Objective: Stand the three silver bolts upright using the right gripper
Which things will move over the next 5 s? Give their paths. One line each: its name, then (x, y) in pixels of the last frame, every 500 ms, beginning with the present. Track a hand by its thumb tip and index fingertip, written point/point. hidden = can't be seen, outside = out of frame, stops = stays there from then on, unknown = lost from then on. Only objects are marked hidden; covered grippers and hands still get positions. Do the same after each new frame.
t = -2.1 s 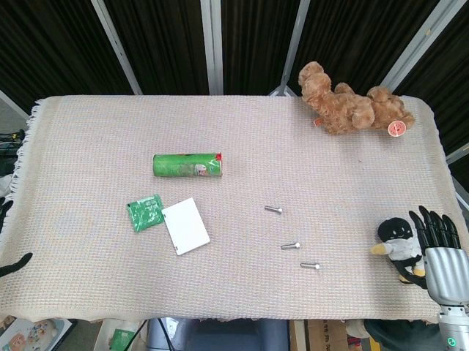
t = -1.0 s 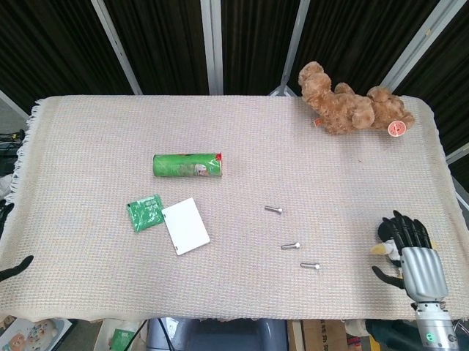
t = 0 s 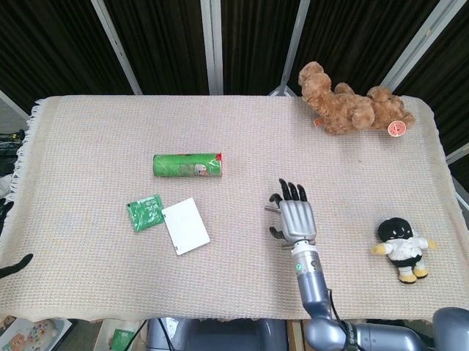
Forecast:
silver bolt: (273, 209) (273, 209) (273, 209) (273, 209) (273, 209) (274, 209) (274, 209) (271, 208) (267, 206) (265, 204) (265, 200)
right robot hand: (271, 229)/(270, 200) (262, 219)/(262, 196) (264, 217)/(265, 200) (264, 214)/(266, 202) (265, 212)/(267, 204) (267, 210)/(269, 205) (268, 210)/(270, 205) (265, 209)/(266, 204) (261, 207)/(263, 202) (261, 205)/(262, 199) (262, 201)/(264, 195)

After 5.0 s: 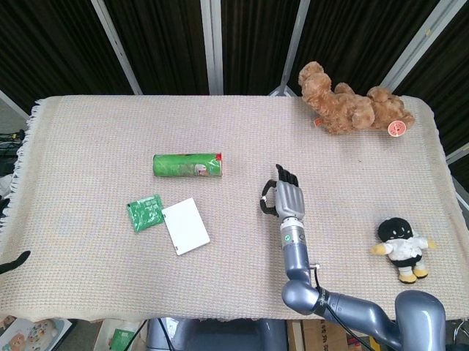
right robot hand: (262, 201)/(264, 195) (262, 203)/(264, 197) (263, 204)/(264, 196) (263, 205)/(264, 191) (273, 210)/(276, 178) (309, 229)/(310, 190) (301, 253)/(299, 227) (293, 256)/(291, 239) (289, 254)/(288, 242) (286, 252)/(285, 243) (284, 251)/(284, 245)

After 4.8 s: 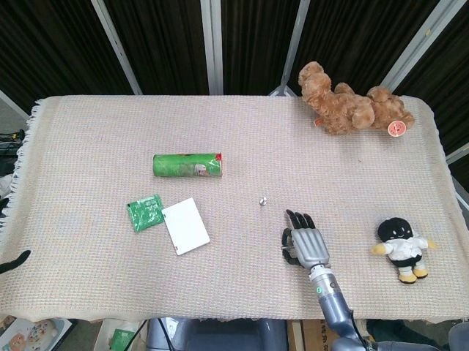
silver bolt: (291, 247) (290, 247) (289, 245) (286, 240) (285, 233) (287, 229) (289, 227) stops
right robot hand: (284, 251)/(284, 245) (284, 250)/(284, 244) (282, 247)/(282, 242) (280, 242)/(281, 236) (281, 235)/(281, 229) (284, 230)/(284, 224) (287, 228)/(287, 222) (290, 227)/(291, 220) (292, 229)/(292, 222) (300, 232)/(299, 201) (323, 244)/(322, 212)

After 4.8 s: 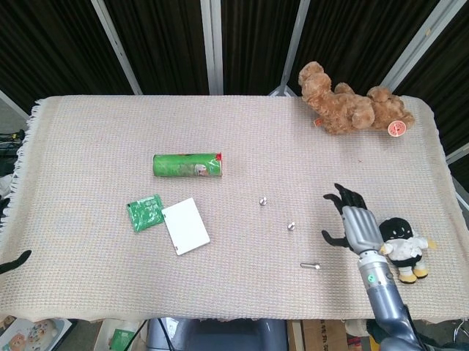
right robot hand: (323, 232)/(324, 197) (322, 262)/(320, 235) (310, 273)/(308, 252) (301, 272)/(300, 256) (301, 272)/(301, 259) (304, 270)/(304, 260) (305, 268)/(305, 262) (304, 268)/(305, 263) (304, 267)/(305, 263) (303, 264)/(305, 259) (304, 261)/(306, 255)

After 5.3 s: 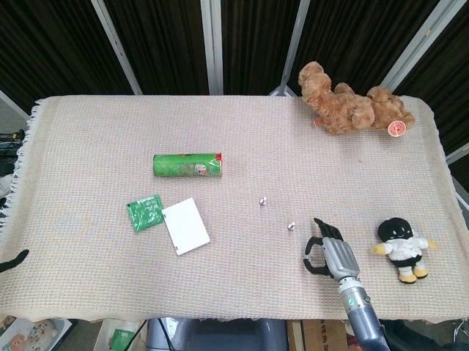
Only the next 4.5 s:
right robot hand: (305, 260)/(307, 254) (308, 258)/(309, 252) (307, 256)/(309, 250) (308, 256)/(310, 251) (308, 258)/(310, 253) (309, 259)/(311, 254) (310, 260)/(311, 253) (314, 259)/(313, 246) (333, 254)/(331, 224) (363, 261)/(361, 218)

